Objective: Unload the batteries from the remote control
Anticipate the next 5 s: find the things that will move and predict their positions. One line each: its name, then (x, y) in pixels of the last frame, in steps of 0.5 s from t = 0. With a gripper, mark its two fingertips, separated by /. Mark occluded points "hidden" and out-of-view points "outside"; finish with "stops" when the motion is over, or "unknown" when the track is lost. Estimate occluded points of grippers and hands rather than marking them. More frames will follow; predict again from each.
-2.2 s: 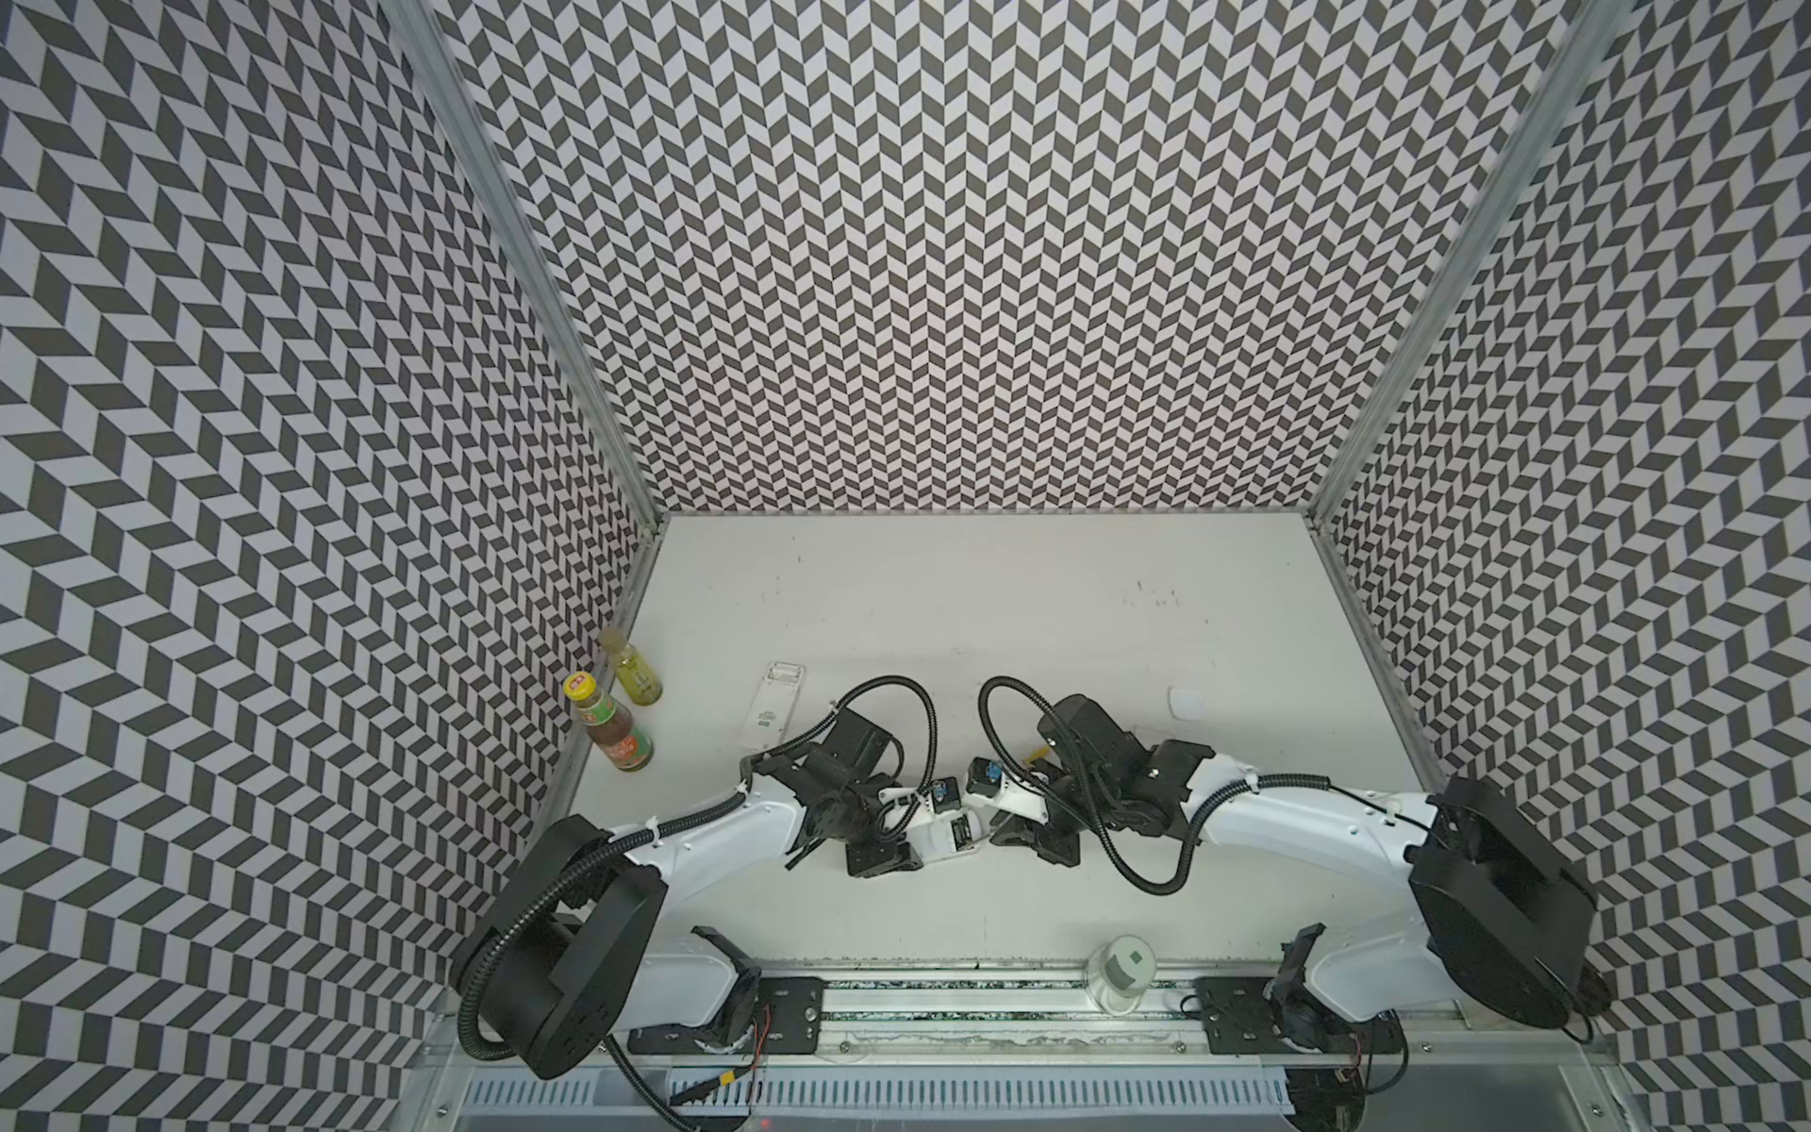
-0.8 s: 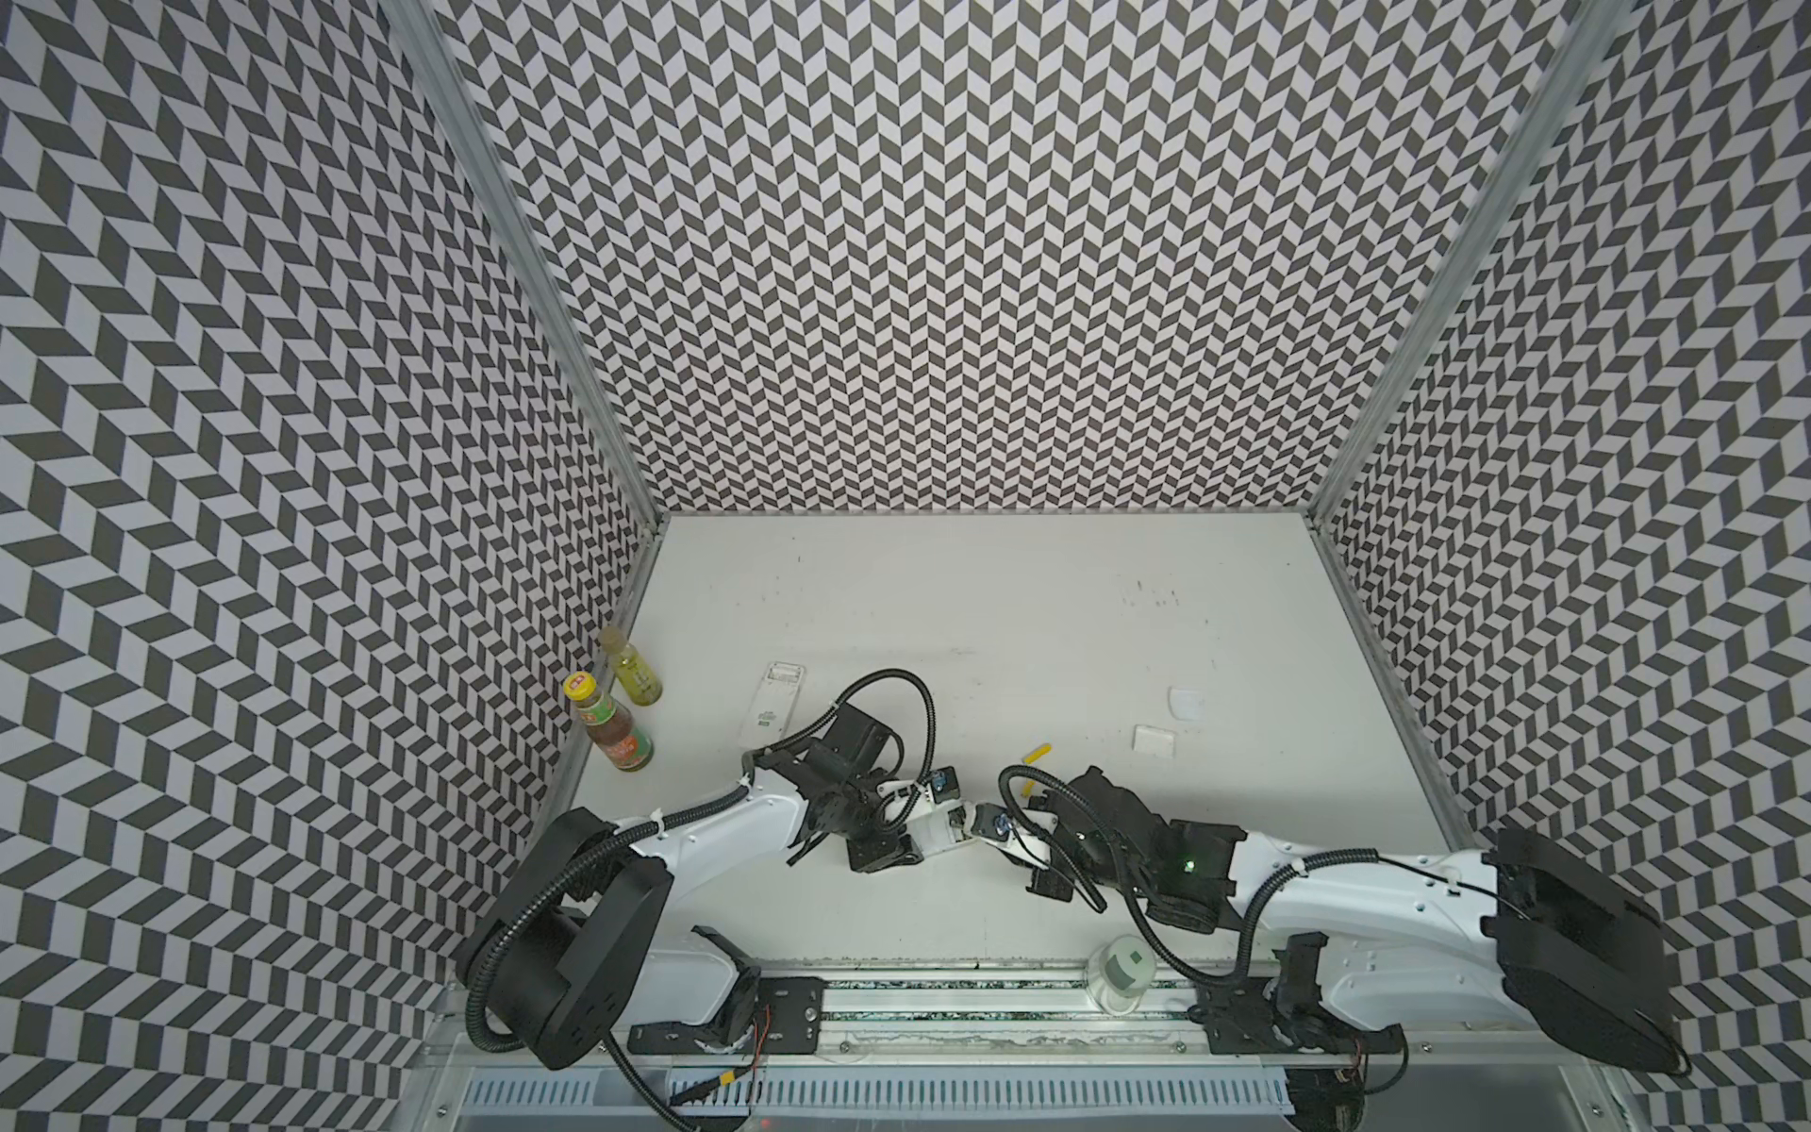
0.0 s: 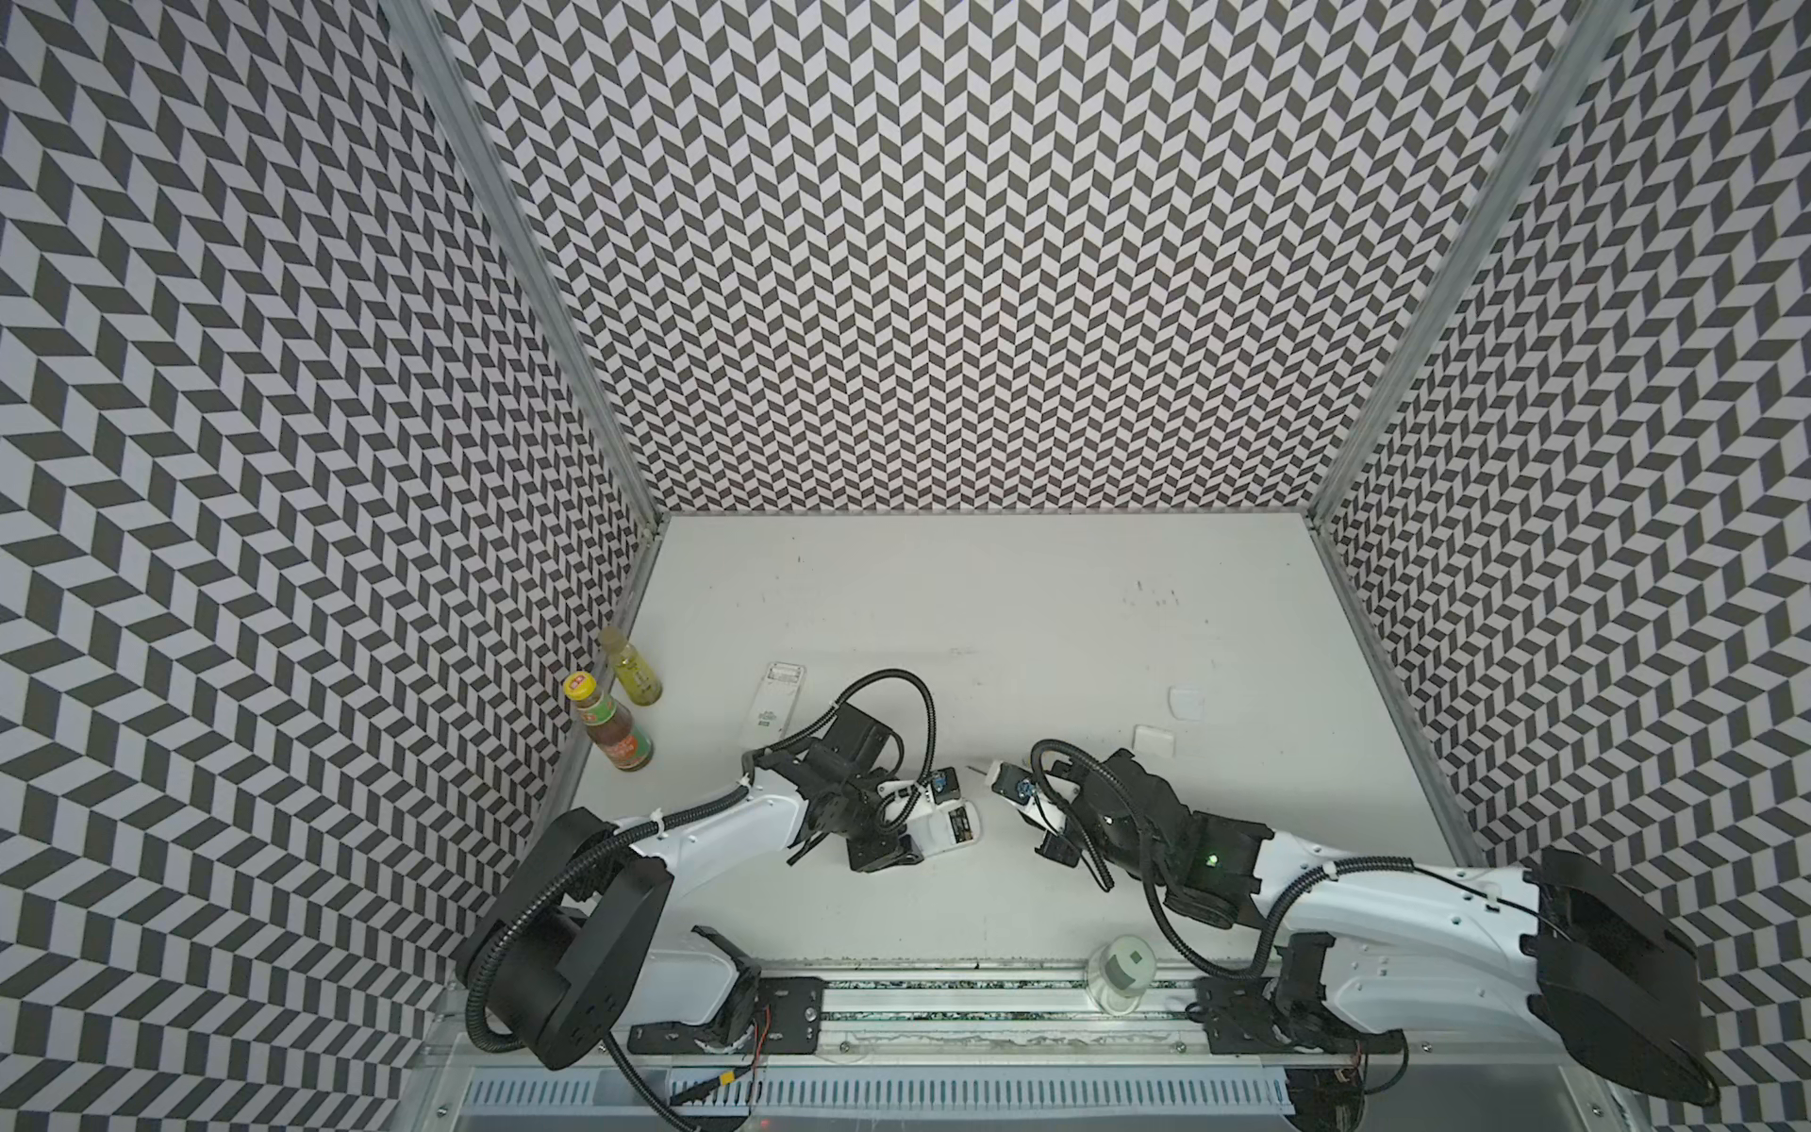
white remote control: (928, 832) (968, 784) (976, 764) (967, 748) (967, 731) (970, 712) (981, 697) (987, 689) (950, 717) (918, 748) (918, 755)
thin clear-handled screwdriver: (1019, 787) (1044, 753) (1072, 739) (1077, 743) (1077, 745) (1076, 747) (1075, 745) (1080, 734) (1070, 737) (1056, 746) (1049, 753)
small black battery: (959, 818) (996, 761) (999, 730) hidden hidden (945, 665) hidden hidden (948, 665) stops
small black battery: (962, 829) (1002, 773) (1005, 739) hidden hidden hidden hidden (1005, 657) (965, 685) (933, 714) (933, 722)
left gripper: (923, 860)/(908, 818) (968, 812)/(940, 778) (985, 781)/(954, 756) (976, 754)/(954, 738) (969, 743)/(962, 716) (964, 737)/(973, 694) (968, 727)/(987, 684) (991, 702)/(982, 678) (968, 731)/(932, 716) (941, 765)/(899, 753) (940, 767)/(899, 756)
right gripper: (1019, 795)/(1024, 784) (1033, 756)/(1038, 744) (1058, 741)/(1064, 730) (1060, 744)/(1066, 732) (1059, 745)/(1065, 734) (1056, 747)/(1062, 735) (1055, 745)/(1061, 734) (1064, 736)/(1069, 725) (1053, 737)/(1059, 726) (1039, 749)/(1045, 738) (1032, 756)/(1037, 745)

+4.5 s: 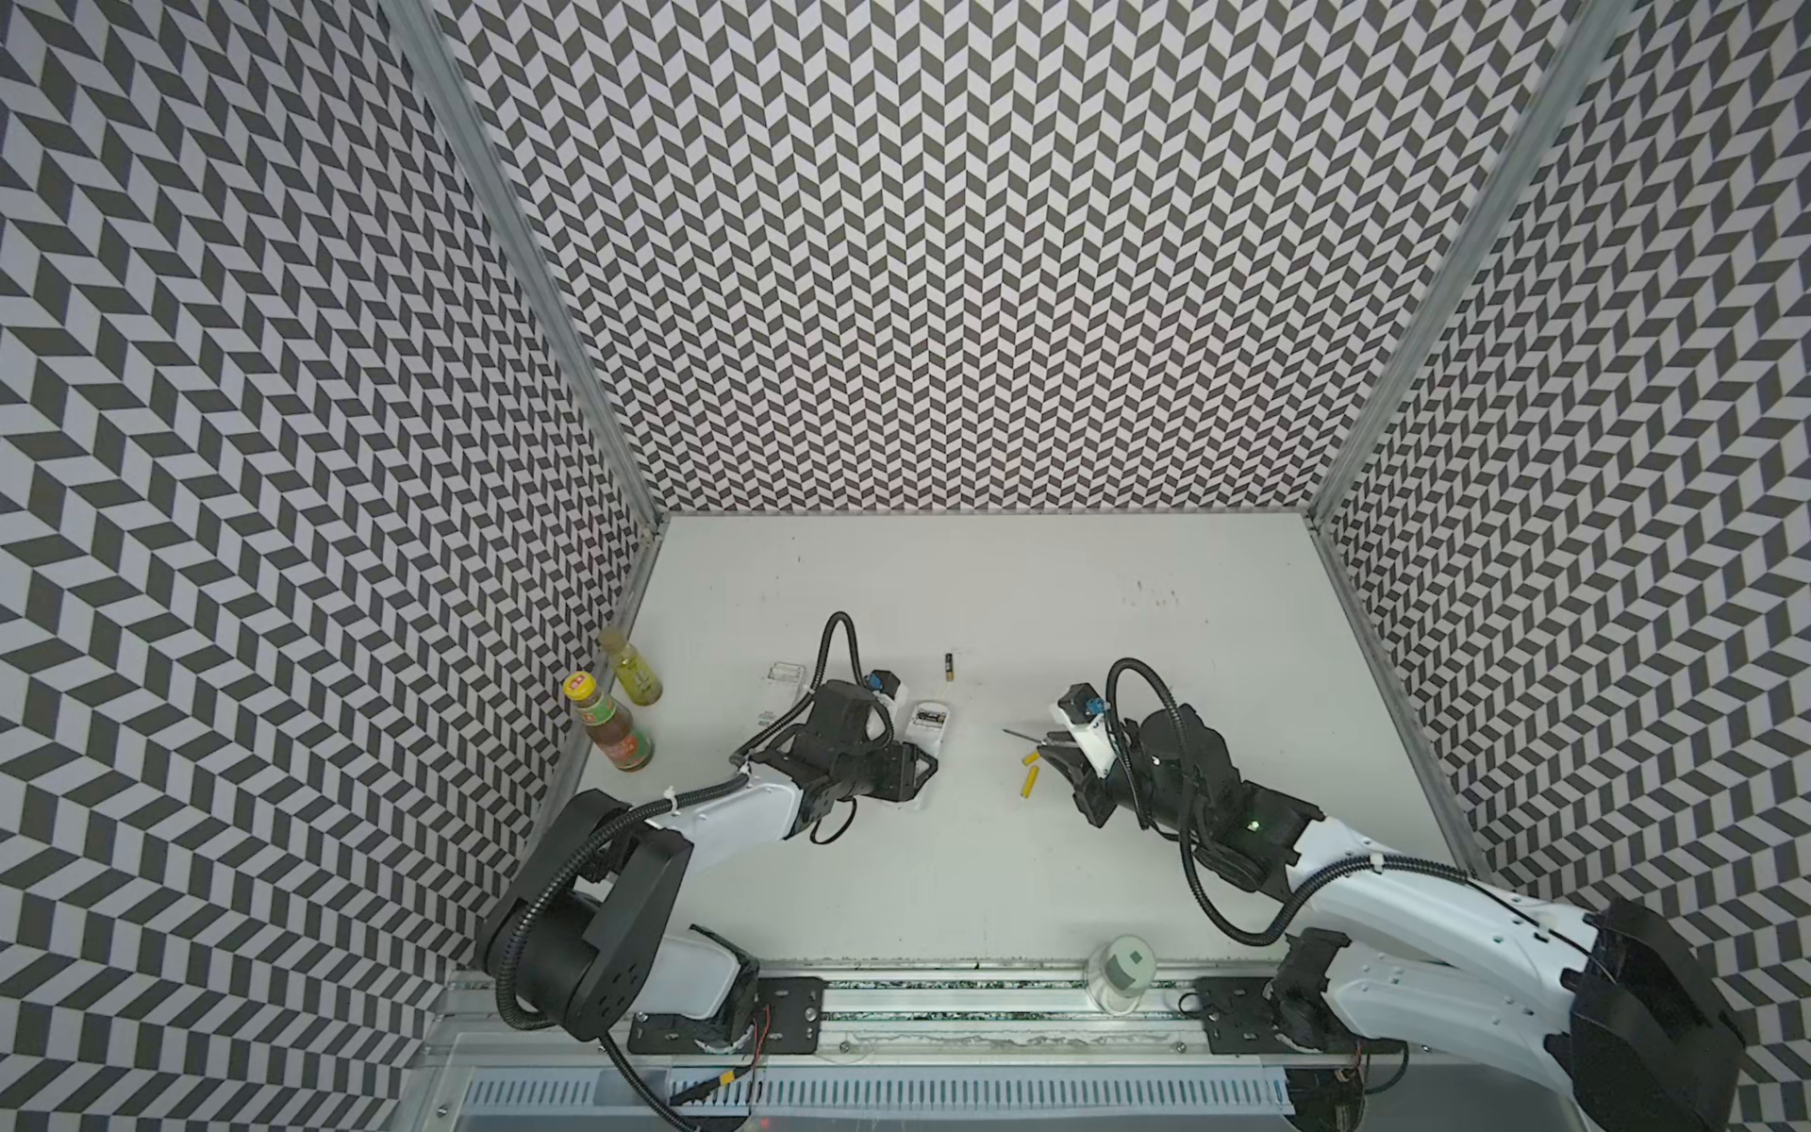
thin clear-handled screwdriver: (1055, 747) (1049, 754) (1041, 759) (1032, 773) (1006, 765) (976, 754) (970, 740) (1011, 738) (1061, 757) stops
left gripper: (940, 767)/(897, 756) (940, 767)/(899, 756) (946, 759)/(899, 745) (924, 723)/(888, 716) (904, 687)/(869, 688) (897, 676)/(857, 684) (899, 707)/(859, 710) (882, 756)/(871, 733) (852, 777)/(875, 743) stops
right gripper: (1038, 750)/(1044, 739) (1032, 756)/(1036, 745) (1023, 762)/(1026, 751) (1010, 776)/(1015, 764) (982, 768)/(986, 757) (950, 757)/(953, 746) (949, 743)/(951, 732) (996, 741)/(1000, 730) (1049, 762)/(1057, 748) stops

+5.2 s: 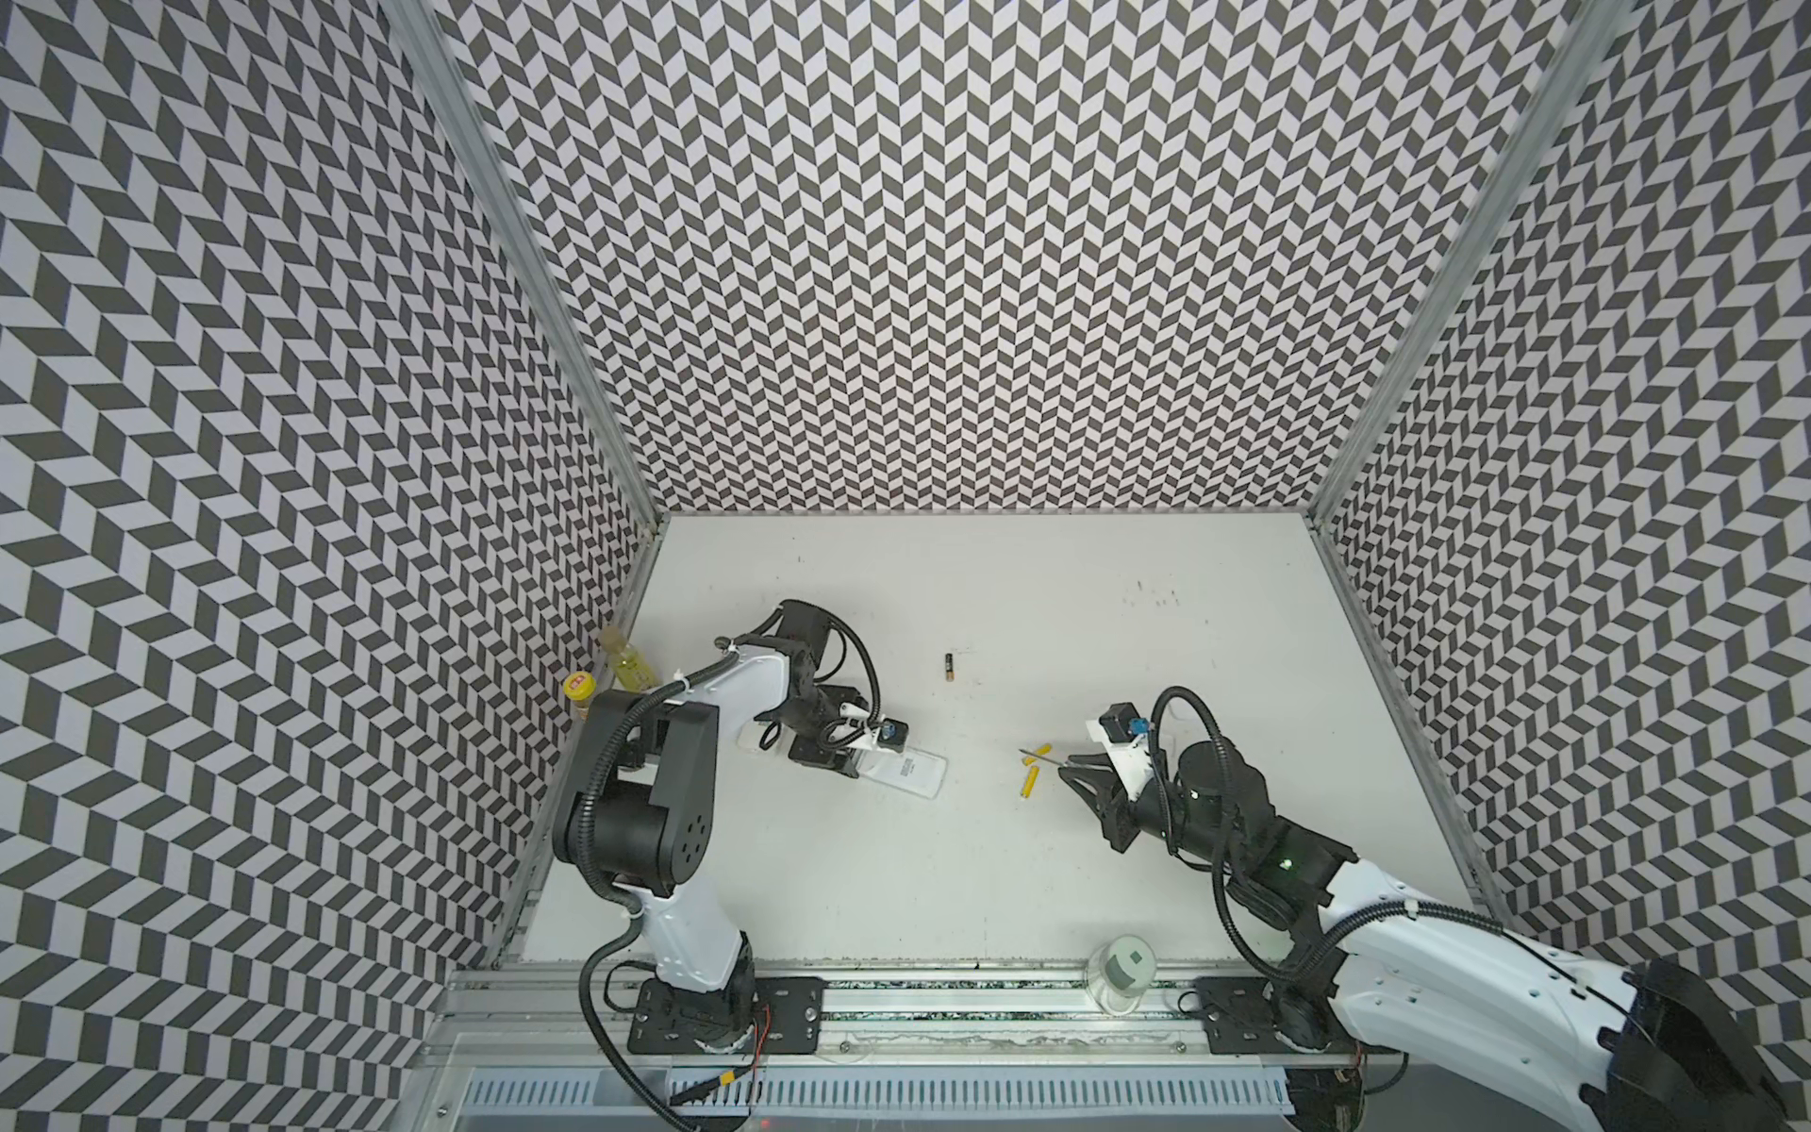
white remote control: (891, 767) (935, 727) (966, 740) (961, 754) (957, 765) (959, 769) (956, 776) (957, 778) (960, 777) (965, 792) (965, 792)
thin clear-handled screwdriver: (1070, 764) (1068, 764) (1059, 762) (1043, 757) (1037, 764) (1027, 764) (1005, 748) (984, 750) (982, 756) (982, 762) (979, 770)
left gripper: (855, 775)/(869, 739) (902, 749)/(901, 709) (940, 768)/(926, 729) (939, 790)/(919, 753) (939, 804)/(918, 762) (941, 814)/(917, 768) (932, 820)/(909, 778) (934, 817)/(911, 778) (937, 805)/(917, 776) (940, 824)/(920, 790) (942, 824)/(923, 792)
right gripper: (1058, 770)/(1067, 756) (1057, 768)/(1065, 754) (1047, 768)/(1054, 753) (1028, 763)/(1034, 749) (1024, 769)/(1028, 756) (1015, 769)/(1017, 759) (990, 753)/(990, 745) (970, 756)/(970, 748) (968, 764)/(968, 756) stops

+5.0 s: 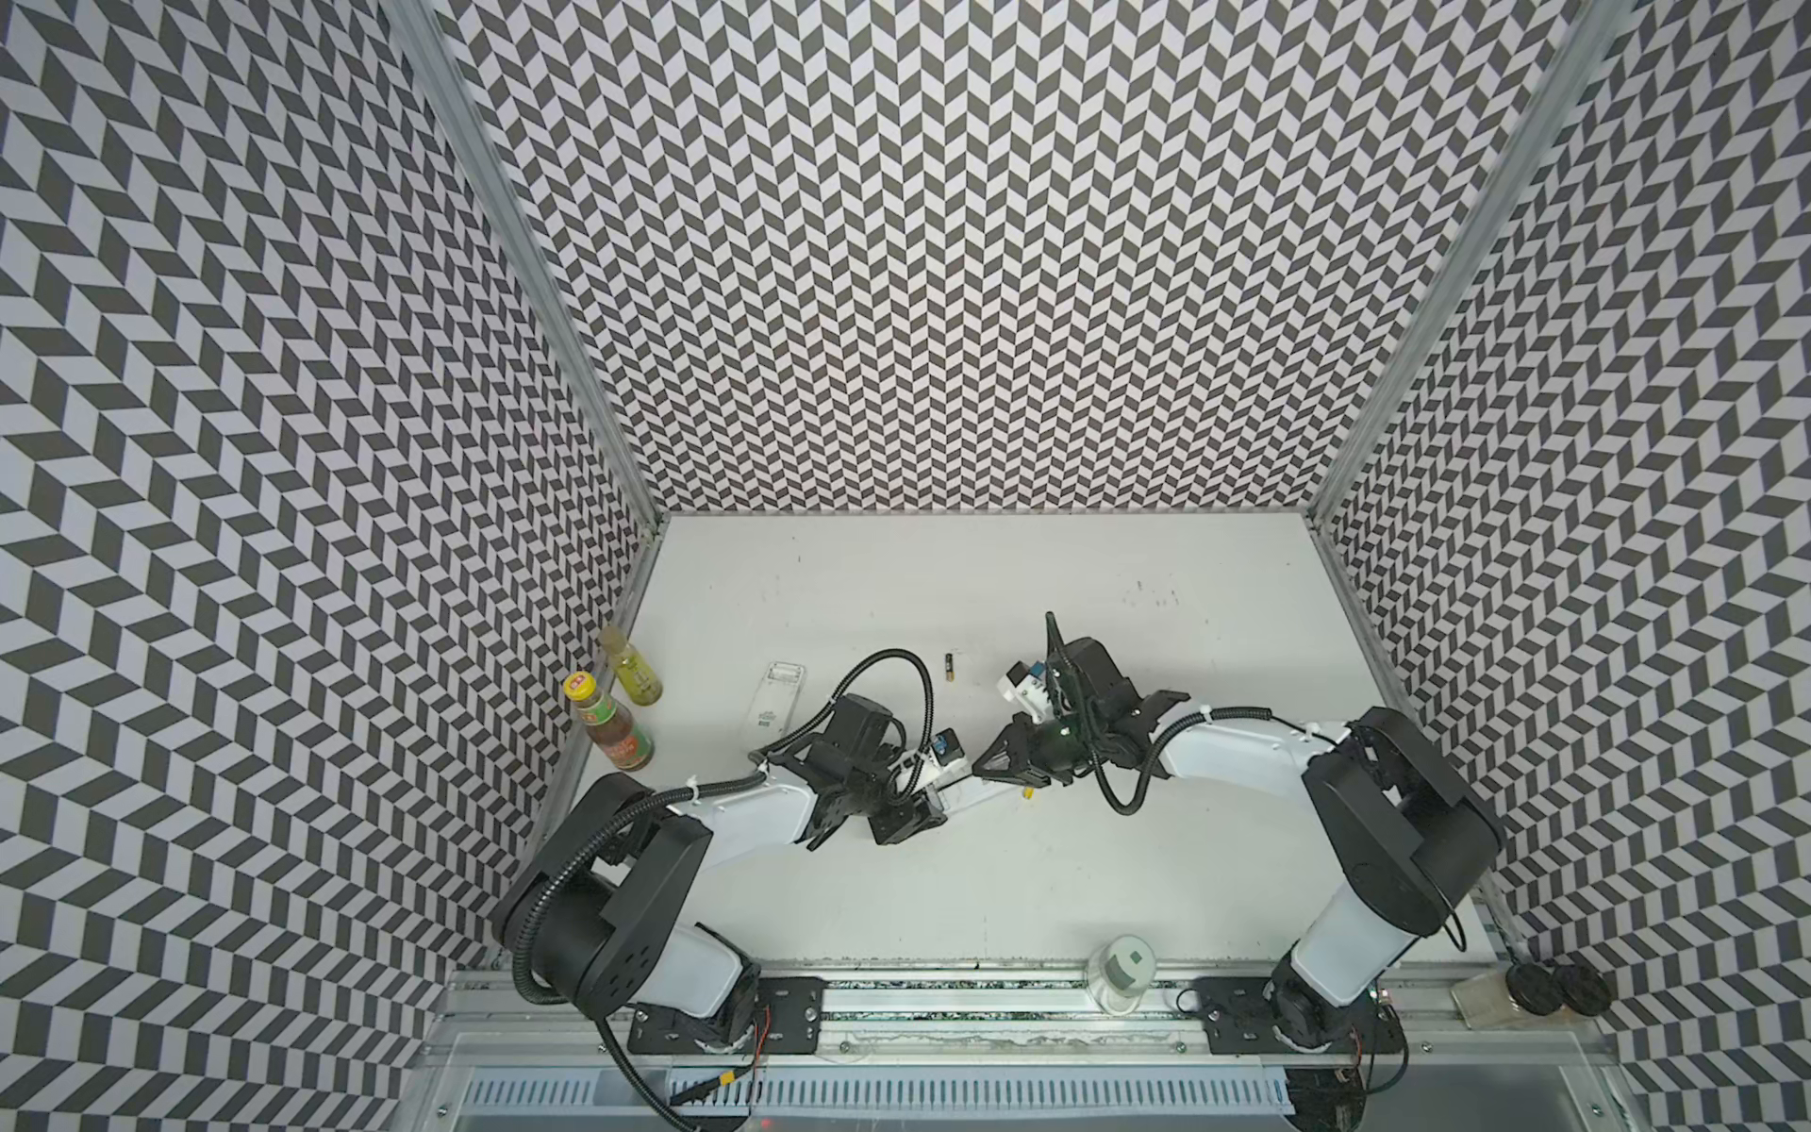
left gripper: (942, 824)/(923, 792) (945, 824)/(925, 792) (945, 824)/(925, 792) (945, 824)/(925, 792) (947, 824)/(927, 792) (947, 823)/(927, 792) (944, 821)/(924, 792) (942, 821)/(923, 792) (940, 811)/(923, 789) (932, 800)/(919, 783) (923, 791)/(915, 778)

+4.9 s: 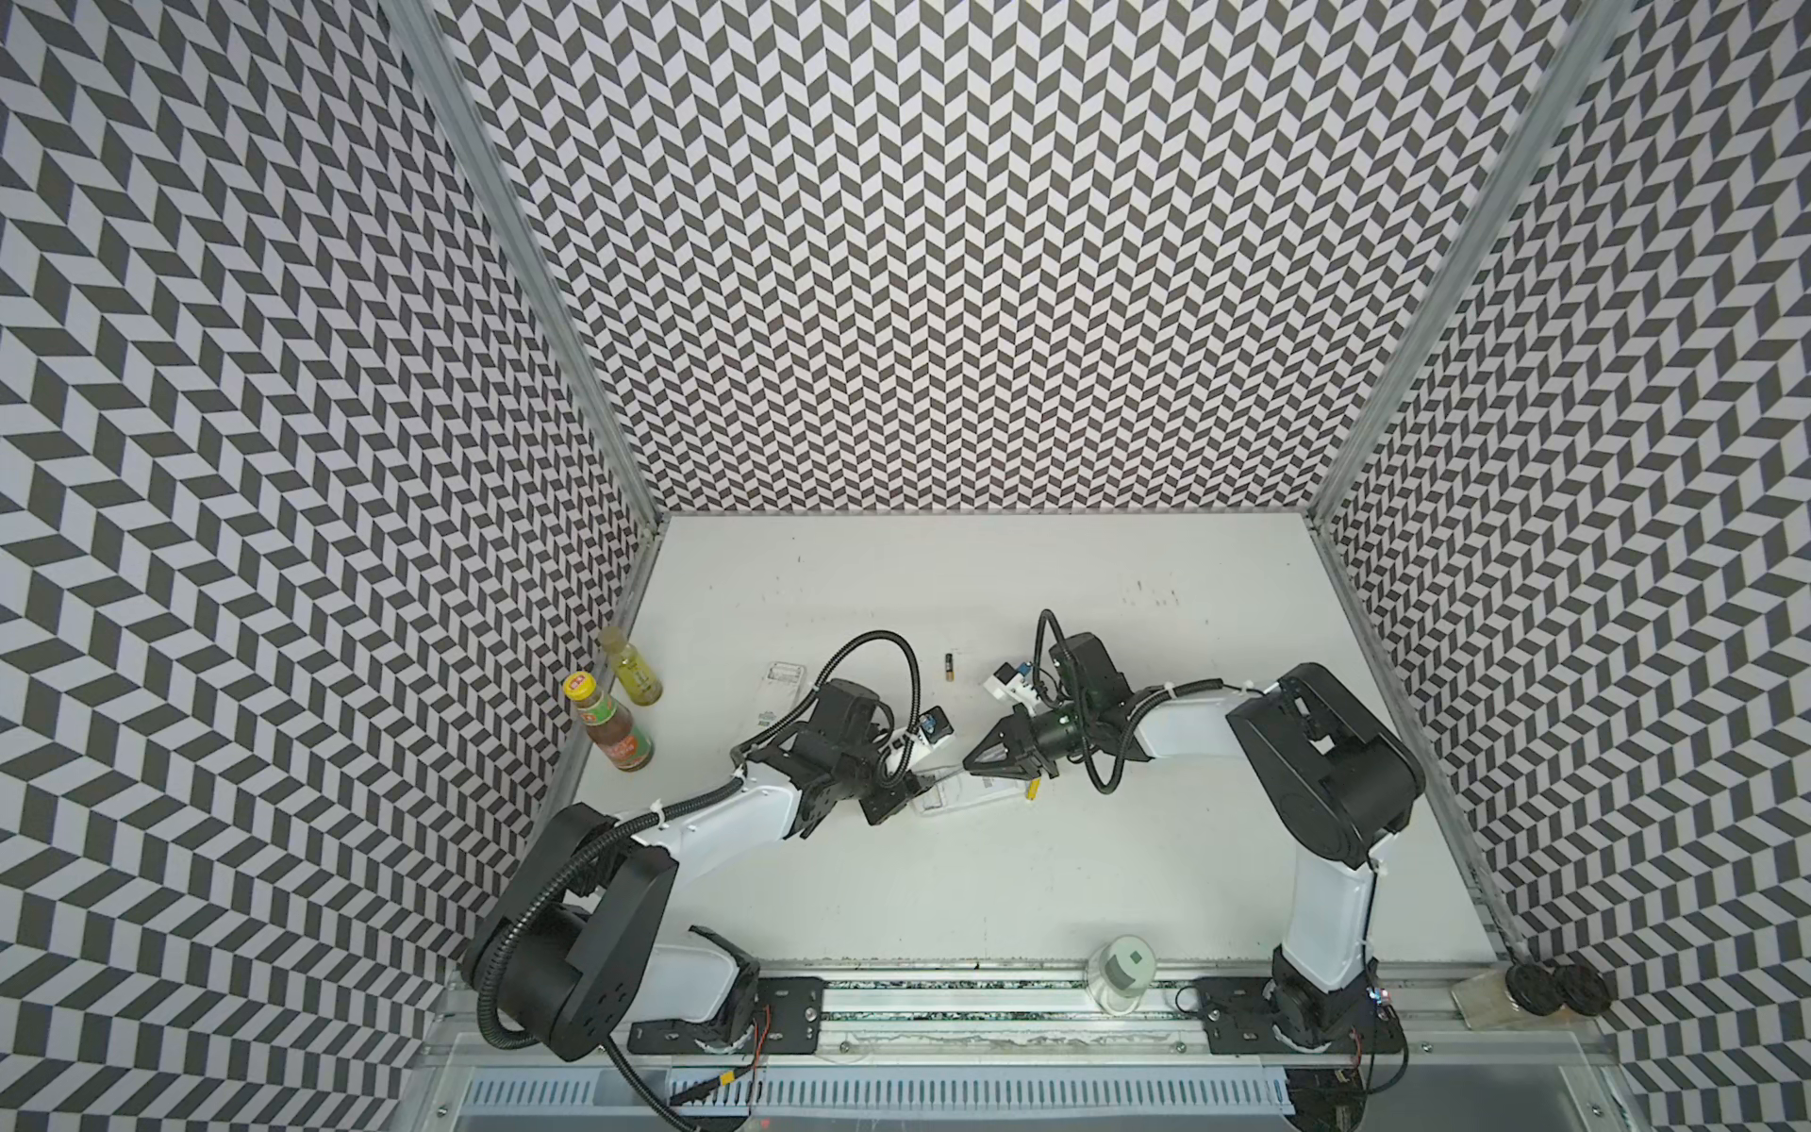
thin clear-handled screwdriver: (973, 764) (976, 764) (988, 755) (1020, 728) (1082, 695) (1121, 694) (1135, 710) (1134, 726) stops
left gripper: (923, 792)/(914, 778) (925, 787)/(917, 775) (926, 787)/(918, 775) (928, 783)/(920, 772) (930, 761)/(921, 750) (935, 720)/(928, 707) (928, 685)/(930, 665) (925, 676)/(931, 651) (932, 681)/(938, 655) (930, 675)/(936, 650) (908, 652)/(900, 640)
right gripper: (965, 767)/(962, 758) (968, 767)/(965, 758) (981, 758)/(978, 749) (1014, 731)/(1012, 722) (1072, 701)/(1072, 689) (1106, 699)/(1109, 688) (1118, 715)/(1121, 704) (1115, 730)/(1119, 719) stops

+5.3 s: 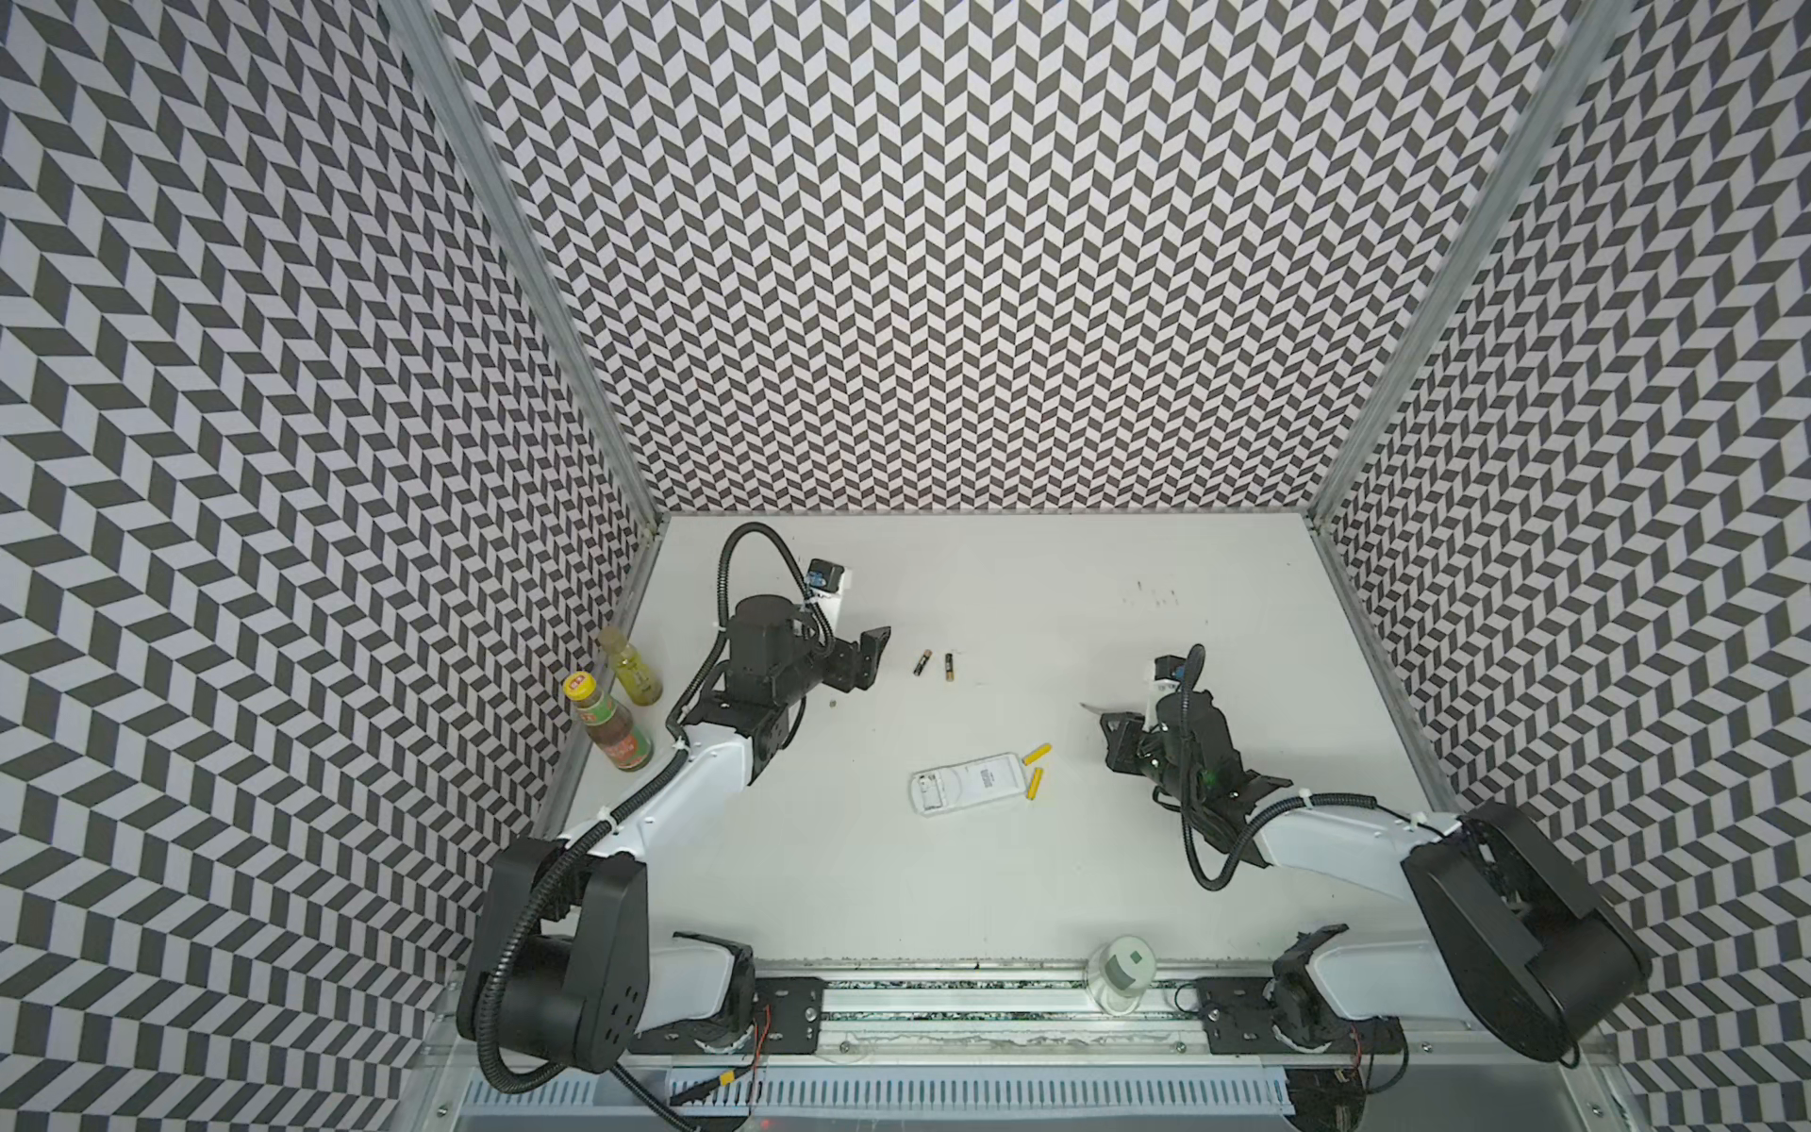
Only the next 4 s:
left gripper: (888, 631)/(866, 634) (846, 617)/(821, 626) (829, 613)/(802, 623) (826, 615)/(798, 625) (830, 621)/(803, 632) (837, 633)/(813, 646) (836, 648)/(816, 667) stops
right gripper: (1101, 727)/(1109, 713) (1104, 736)/(1115, 724) (1102, 728)/(1114, 714) (1122, 732)/(1129, 691) (1155, 746)/(1159, 677) (1173, 741)/(1180, 672) (1188, 733)/(1198, 668) stops

